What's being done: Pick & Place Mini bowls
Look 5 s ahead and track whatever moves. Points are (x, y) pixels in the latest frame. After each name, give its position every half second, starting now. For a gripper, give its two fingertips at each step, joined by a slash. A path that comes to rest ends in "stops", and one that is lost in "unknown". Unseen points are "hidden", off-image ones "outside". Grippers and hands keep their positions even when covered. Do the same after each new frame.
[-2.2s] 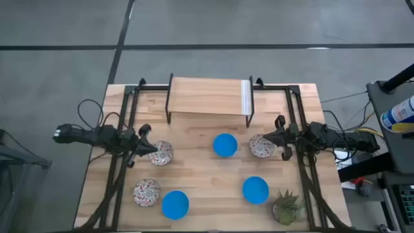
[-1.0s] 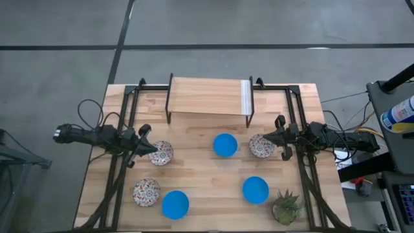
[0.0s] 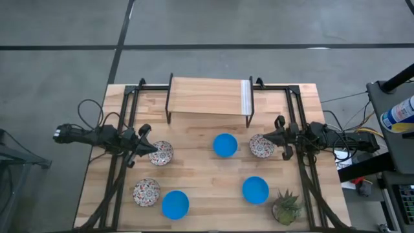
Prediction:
floral patterned mini bowl: (262, 146) (262, 146) (262, 146) (262, 146) (262, 146) (262, 146) (260, 146) (258, 147) (252, 143) (240, 131) (230, 116)
robot's right gripper: (263, 136)/(263, 136) (262, 126)/(262, 126) (261, 131)/(261, 131) (273, 138)/(273, 138) (271, 141)/(275, 142) (270, 143)/(276, 143) (269, 144)/(273, 143) (266, 145)/(267, 145) (260, 143)/(260, 143) (246, 137)/(247, 137) (237, 106)/(237, 106)

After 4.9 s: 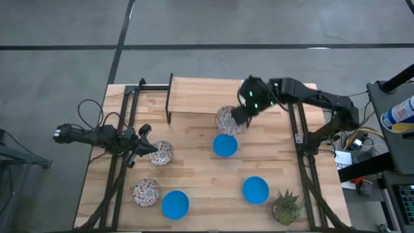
floral patterned mini bowl: (230, 121) (231, 96) (234, 92) stops
robot's left gripper: (157, 151)/(157, 151) (157, 151)/(157, 151) (157, 151)/(157, 151) (157, 151)/(157, 151) (157, 151)/(157, 151) (158, 151)/(158, 151) (155, 134)/(155, 134) (157, 127)/(157, 127) (158, 135)/(160, 136) (154, 139)/(159, 142) (150, 142)/(155, 145)
robot's right gripper: (237, 114)/(237, 114) (238, 94)/(239, 94) (241, 90)/(242, 90) (243, 90)/(243, 90) (242, 91)/(245, 90) (240, 88)/(245, 87) (241, 85)/(247, 84) (242, 89)/(247, 87) (240, 93)/(245, 91) (237, 99)/(242, 96) (233, 101)/(238, 98)

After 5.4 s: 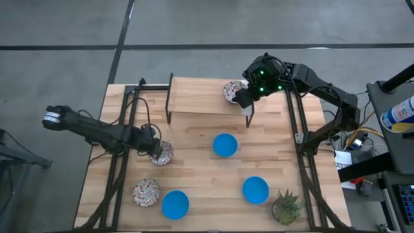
floral patterned mini bowl: (160, 153) (162, 155) (168, 149) (178, 132) (177, 111) (180, 97) (184, 100) (187, 97) (190, 96) (191, 95) (205, 93)
robot's left gripper: (149, 145)/(155, 149) (151, 152)/(154, 154) (161, 151)/(161, 151) (174, 127)/(175, 127) (169, 102)/(169, 102) (170, 88)/(170, 88) (175, 90)/(175, 90) (177, 90)/(178, 91) (178, 89)/(184, 93) (174, 82)/(181, 88) (169, 75)/(178, 82)
robot's right gripper: (232, 100)/(237, 98) (232, 101)/(236, 99) (231, 104)/(236, 101) (219, 109)/(224, 105) (201, 111)/(206, 104) (195, 103)/(201, 96) (195, 100)/(201, 94) (198, 96)/(200, 93) (201, 91)/(201, 91) (200, 87)/(200, 87) (210, 85)/(210, 85)

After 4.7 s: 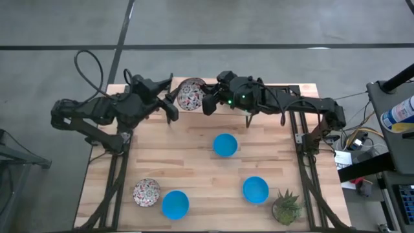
floral patterned mini bowl: (192, 94) (213, 93) (231, 84) (236, 83) (236, 87) (236, 89) stops
robot's left gripper: (171, 78)/(179, 85) (170, 76)/(178, 83) (176, 87)/(182, 94) (176, 89)/(182, 96) (176, 89)/(182, 96) (176, 89)/(182, 96) (176, 89)/(182, 96) (175, 90)/(182, 97) (176, 96)/(182, 103) (170, 106)/(176, 113) (168, 110)/(173, 117)
robot's right gripper: (201, 86)/(201, 86) (222, 87)/(222, 87) (242, 83)/(242, 83) (244, 83)/(244, 83) (244, 86)/(244, 86) (244, 88)/(244, 88) (244, 88)/(245, 88) (242, 87)/(246, 86) (244, 80)/(248, 79) (238, 77)/(243, 75) (236, 79)/(240, 77)

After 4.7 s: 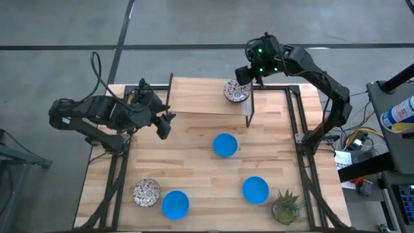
floral patterned mini bowl: (147, 192) (147, 192) (147, 192) (147, 192) (147, 192) (147, 192) (147, 192) (146, 190) (148, 191) (159, 175) (172, 152)
robot's left gripper: (170, 107)/(176, 114) (166, 110)/(171, 118) (162, 130)/(166, 137) (159, 148)/(164, 153) (164, 164)/(168, 170) (145, 170)/(148, 177) (141, 175)/(142, 183) (140, 176)/(141, 184) (144, 182)/(144, 182) (151, 174)/(151, 174) (166, 146)/(166, 146)
robot's right gripper: (238, 77)/(242, 76) (236, 79)/(240, 78) (231, 88)/(233, 86) (229, 99)/(230, 98) (228, 122)/(229, 119) (225, 126)/(225, 124) (218, 125)/(218, 122) (214, 127)/(214, 125) (213, 127)/(214, 125) (213, 129)/(214, 127) (207, 131)/(208, 129)

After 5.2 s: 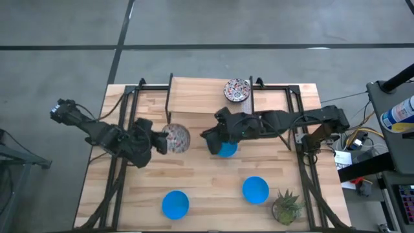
floral patterned mini bowl: (175, 138) (177, 127) (177, 123) (177, 123) (179, 120) (184, 112) (188, 101) (205, 95) (221, 88) (238, 82) (236, 85)
robot's left gripper: (168, 133)/(168, 133) (166, 118)/(166, 118) (167, 117)/(167, 117) (168, 118)/(168, 118) (168, 116)/(169, 117) (171, 110)/(174, 112) (165, 91)/(172, 97) (168, 97)/(174, 104) stops
robot's right gripper: (201, 135)/(203, 133) (194, 125)/(199, 121) (191, 123)/(196, 119) (186, 126)/(191, 122) (189, 117)/(192, 115) (193, 107)/(193, 107) (197, 94)/(197, 94) (227, 82)/(227, 82) (246, 75)/(246, 75) (246, 81)/(246, 81) (244, 84)/(244, 84)

